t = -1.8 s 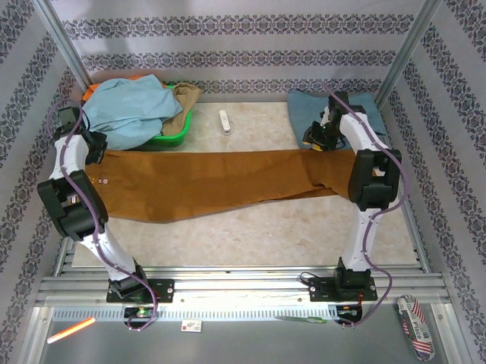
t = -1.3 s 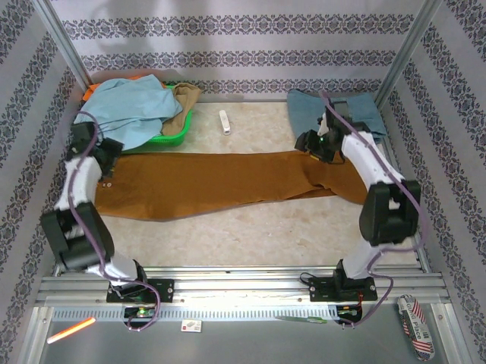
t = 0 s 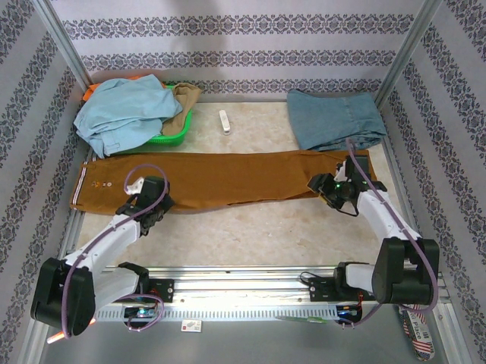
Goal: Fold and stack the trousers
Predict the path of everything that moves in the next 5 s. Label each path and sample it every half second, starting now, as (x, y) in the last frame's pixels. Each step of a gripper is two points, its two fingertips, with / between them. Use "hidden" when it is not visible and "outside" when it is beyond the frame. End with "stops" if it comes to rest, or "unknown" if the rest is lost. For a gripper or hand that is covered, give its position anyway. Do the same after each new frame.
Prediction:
brown trousers: (216, 180) (216, 181) (216, 181) (216, 181) (217, 178) (218, 177) (216, 179) (215, 185) (213, 192) stops
robot's left gripper: (160, 203)/(163, 200) (166, 191)/(172, 186) (166, 218)/(188, 203) (169, 211)/(174, 207) (169, 196)/(169, 196) (171, 195)/(171, 195) (170, 202)/(170, 202) (167, 210)/(168, 210) (161, 225)/(177, 211) (177, 194)/(191, 183) (185, 193)/(198, 182)
robot's right gripper: (310, 186)/(319, 195) (323, 182)/(332, 195) (350, 182)/(353, 199) (354, 192)/(354, 200) (368, 173)/(368, 173) (365, 169)/(367, 182) (320, 163)/(325, 170) (293, 183)/(293, 183) (314, 194)/(314, 194) (288, 166)/(289, 167) (306, 173)/(307, 174)

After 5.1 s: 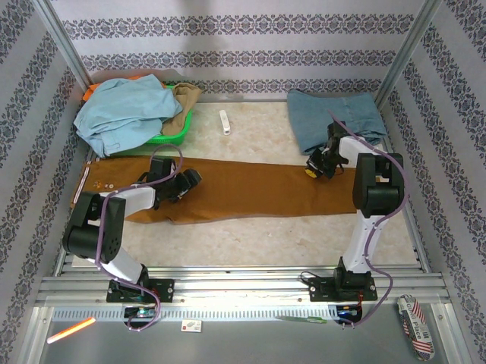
brown trousers: (213, 190) (213, 190) (211, 190) (208, 191) (206, 191) (204, 189) (198, 185) (194, 185) (200, 186) (211, 188) (217, 189)
robot's left gripper: (185, 190)/(198, 180) (180, 180)/(198, 166) (193, 194)/(213, 186) (171, 196)/(190, 184) (184, 191)/(206, 184) (197, 192)/(221, 190) (174, 188)/(196, 179) (173, 188)/(194, 178) (174, 188)/(195, 178) (196, 188)/(218, 180) (245, 195)/(268, 191)
robot's right gripper: (307, 172)/(309, 173) (282, 166)/(285, 168) (257, 193)/(260, 194) (290, 171)/(296, 174) (322, 174)/(336, 180) (323, 173)/(338, 178) (335, 173)/(350, 180) (326, 197)/(341, 204) (328, 200)/(328, 200) (343, 176)/(344, 176) (335, 147)/(335, 147)

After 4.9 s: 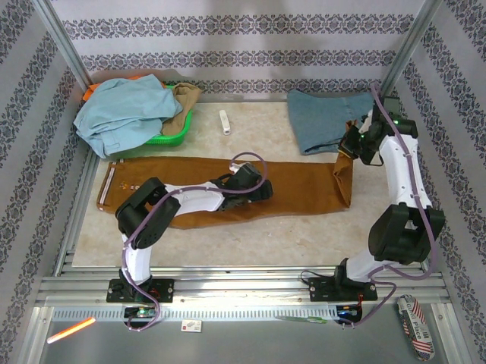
brown trousers: (219, 189) (211, 190) (205, 192) (201, 193) (200, 194) (200, 194) (200, 194) (200, 194) (200, 194) (197, 196) (197, 196)
robot's left gripper: (243, 194)/(266, 190) (191, 189)/(214, 178) (173, 207)/(196, 197) (174, 206)/(197, 197) (175, 205)/(197, 195) (201, 185)/(224, 181) (215, 195)/(229, 194) (222, 193)/(222, 193) (218, 191)/(218, 191) (208, 203)/(221, 201) (209, 179)/(227, 177)
robot's right gripper: (341, 150)/(341, 150) (292, 156)/(292, 156) (240, 172)/(240, 172) (227, 178)/(229, 179) (225, 168)/(236, 174) (298, 178)/(310, 187) (303, 186)/(315, 196) (312, 180)/(323, 191) (312, 180)/(322, 191) (306, 187)/(315, 195) (291, 204)/(295, 208)

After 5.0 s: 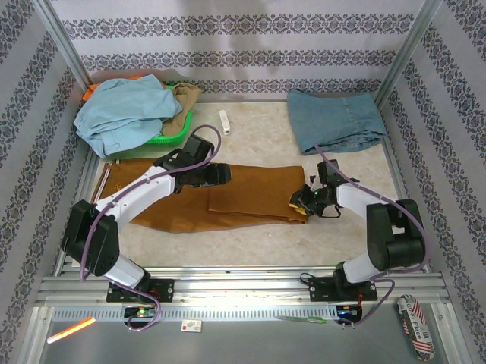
brown trousers: (197, 196) (197, 196) (199, 195) (199, 195) (222, 187) (248, 178) (264, 176) (267, 186) (266, 192) stops
robot's left gripper: (208, 179)/(227, 177) (215, 198)/(232, 196) (217, 196)/(232, 194) (218, 196)/(233, 194) (205, 192)/(227, 187) (148, 187)/(171, 173) (172, 205)/(179, 202) (213, 216)/(214, 216) (221, 214)/(222, 214) (223, 214)/(223, 214) (213, 220)/(226, 216)
robot's right gripper: (291, 204)/(295, 208) (294, 200)/(301, 207) (302, 191)/(314, 199) (298, 194)/(304, 198) (312, 185)/(312, 185) (344, 155)/(344, 155) (326, 143)/(326, 143) (282, 141)/(282, 141) (238, 183)/(238, 183) (227, 196)/(228, 196) (218, 197)/(227, 200)

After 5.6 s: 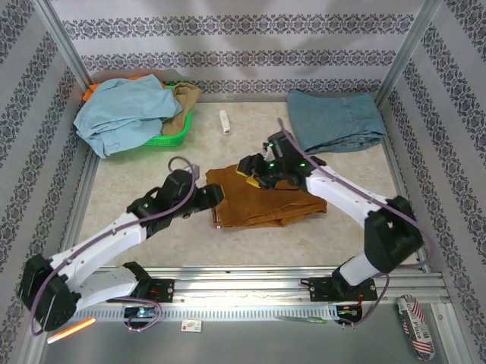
brown trousers: (265, 191) (265, 191) (265, 191) (263, 193) (263, 193) (263, 193) (263, 193) (261, 192) (244, 197) (229, 200) (227, 199)
folded blue jeans: (336, 121) (336, 121) (336, 121) (336, 121) (336, 121) (336, 121) (336, 121) (335, 124) (325, 135) (316, 144) (315, 145)
robot's left gripper: (206, 198)/(221, 193) (234, 192)/(242, 190) (229, 201)/(238, 199) (224, 203)/(238, 201) (217, 213)/(230, 211) (201, 220)/(215, 218) (202, 221)/(223, 218) (218, 217)/(218, 217) (194, 225)/(194, 225) (178, 228)/(179, 227) (161, 225)/(183, 216)
robot's right gripper: (238, 171)/(247, 179) (305, 196)/(305, 196) (307, 202)/(307, 202) (294, 205)/(294, 205) (299, 205)/(299, 206) (303, 141)/(318, 146) (299, 145)/(311, 145) (308, 156)/(308, 156) (303, 167)/(303, 167) (278, 177)/(286, 178) (275, 183)/(289, 187)

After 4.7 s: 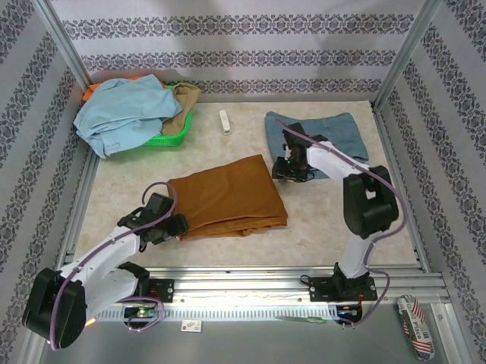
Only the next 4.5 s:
brown trousers: (227, 199) (227, 199) (228, 199) (234, 179) (267, 148) (316, 129) (323, 128) (318, 136) (316, 143) (317, 145)
robot's left gripper: (166, 233)/(183, 226) (168, 222)/(187, 213) (183, 213)/(183, 212) (186, 194)/(187, 194) (214, 162)/(215, 162) (273, 133)/(273, 133) (279, 138)/(279, 138) (269, 160)/(278, 157) (267, 164)/(277, 161) (262, 169)/(272, 166)
robot's right gripper: (277, 177)/(288, 179) (270, 189)/(285, 194) (267, 200)/(271, 201) (272, 184)/(272, 184) (305, 146)/(306, 146) (352, 120)/(352, 120) (358, 117)/(361, 119) (343, 123)/(354, 130) (324, 157)/(324, 157) (328, 153)/(331, 155)

